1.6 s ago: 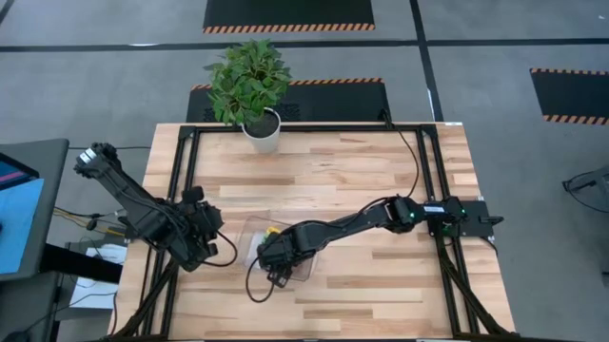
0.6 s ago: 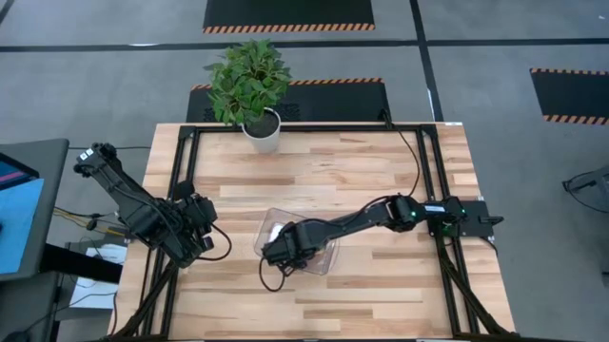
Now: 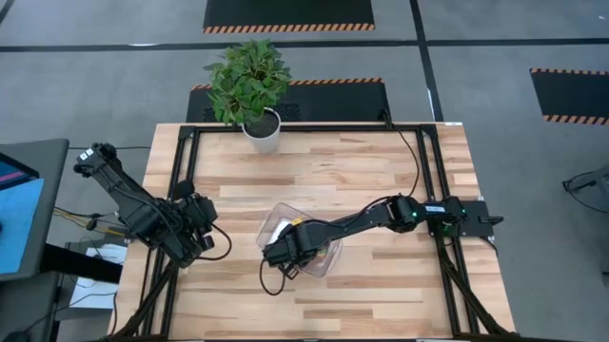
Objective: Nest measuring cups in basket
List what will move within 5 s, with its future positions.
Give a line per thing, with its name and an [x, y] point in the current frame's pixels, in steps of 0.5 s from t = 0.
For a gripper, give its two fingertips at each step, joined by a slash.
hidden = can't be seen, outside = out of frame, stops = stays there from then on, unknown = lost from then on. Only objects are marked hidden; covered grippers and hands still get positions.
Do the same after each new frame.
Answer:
stack of colorful measuring cups: [294, 233] [298, 233] [300, 230] [299, 206] [302, 166] [297, 182] stops
robot's left gripper: [214, 204]/[217, 215] [215, 202]/[218, 213] [215, 201]/[219, 212] [215, 201]/[219, 212] [215, 201]/[219, 212] [215, 201]/[219, 212] [214, 203]/[218, 214] [215, 202]/[218, 213] [235, 218]/[235, 229] stops
robot's right gripper: [307, 256]/[308, 255] [310, 254]/[311, 253] [314, 248]/[315, 247] [311, 225]/[312, 224] [307, 178]/[308, 177] [295, 196]/[296, 195] [288, 194]/[299, 185] [277, 206]/[289, 197] [301, 232]/[313, 225] [282, 234]/[288, 229] [280, 244]/[284, 240]

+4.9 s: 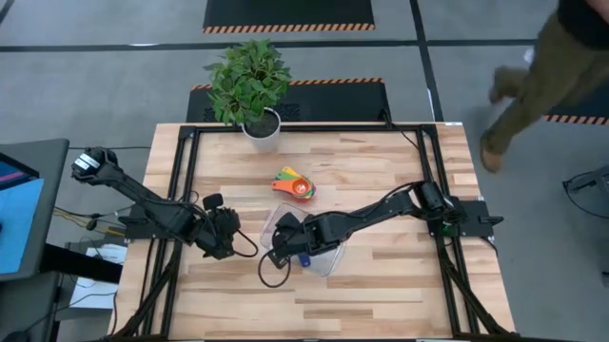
clear plastic basket: [304, 239] [306, 246] [308, 252] [309, 257] [310, 257] [309, 257] [310, 257] [310, 260] [311, 263] stops
blue measuring cup: [300, 246] [302, 251] [305, 256] [307, 260] hidden [306, 260] [306, 260] [306, 263] [305, 267] stops
robot's left gripper: [235, 219]/[237, 229] [235, 219]/[237, 229] [235, 220]/[237, 230] [244, 226]/[246, 236] [275, 219]/[275, 225] [296, 219]/[296, 219] [297, 213]/[297, 213] [291, 220]/[291, 220] [287, 225]/[287, 225] [282, 216]/[282, 216] [225, 220]/[225, 220]
robot's right gripper: [280, 242]/[284, 238] [284, 265]/[287, 261] [304, 285]/[307, 281] [319, 270]/[322, 266] [302, 265]/[304, 260] [325, 252]/[328, 248] [326, 256]/[330, 252] stops

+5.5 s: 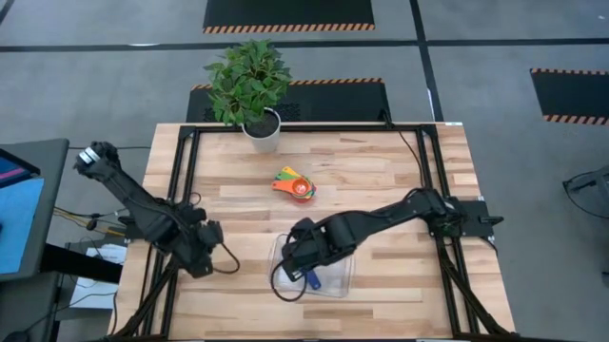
robot's left gripper: [215, 245]/[215, 245] [223, 246]/[223, 246] [230, 246]/[230, 246] [230, 246]/[230, 246] [237, 248]/[237, 248] [238, 246]/[238, 246] [238, 245]/[238, 245] [238, 245]/[238, 245] stops
robot's right gripper: [305, 259]/[309, 256] [299, 276]/[307, 271] [294, 281]/[311, 275] [296, 277]/[313, 273] [299, 278]/[316, 275] [298, 272]/[314, 266] [298, 274]/[313, 267] [300, 281]/[315, 273] [298, 280]/[313, 271] [302, 279]/[316, 270] [306, 281]/[320, 271]

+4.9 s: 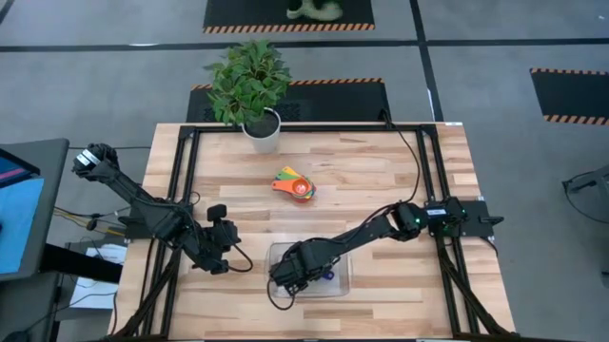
robot's right gripper: [306, 280]/[320, 270] [309, 277]/[322, 266] [304, 264]/[317, 252] [292, 262]/[306, 251] [296, 262]/[311, 253] [304, 256]/[319, 249] [301, 252]/[317, 247] [299, 257]/[314, 252] [298, 258]/[312, 254] stops

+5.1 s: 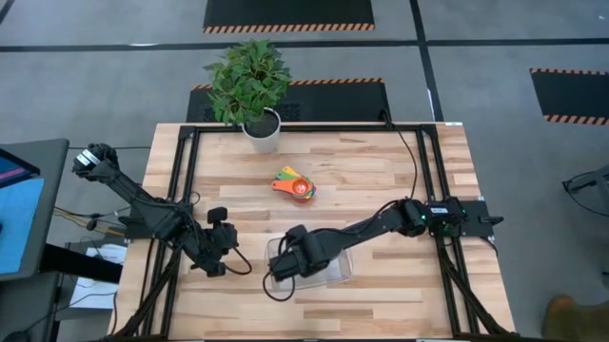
robot's right gripper: [300, 257]/[307, 254] [295, 261]/[304, 255] [290, 258]/[304, 253] [291, 258]/[302, 254] [292, 261]/[293, 261] [289, 268]/[290, 268] [296, 270]/[303, 264] [303, 275]/[316, 262] [302, 273]/[316, 262] [301, 274]/[315, 263] [296, 274]/[310, 263]

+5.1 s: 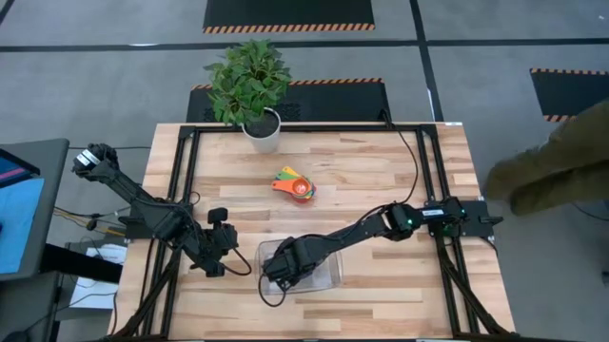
blue measuring cup: hidden hidden hidden hidden hidden [292, 194] [289, 198] [284, 203] [278, 209] [273, 214] [272, 215]
robot's left gripper: [238, 245]/[238, 245] [238, 245]/[238, 245] [238, 245]/[238, 245] [238, 245]/[238, 245] [238, 245]/[238, 245] [238, 245]/[238, 245] [245, 221]/[245, 221] [251, 213]/[250, 219] [254, 202]/[251, 209] [263, 214]/[258, 220] [264, 210]/[260, 215]
robot's right gripper: [296, 274]/[310, 263] [296, 277]/[311, 267] [297, 275]/[309, 267] [297, 272]/[309, 264] [300, 269]/[312, 260] [305, 213]/[318, 205] [300, 203]/[311, 193] [297, 211]/[307, 200] [288, 222]/[297, 210] [285, 222]/[294, 210] [283, 225]/[291, 213]

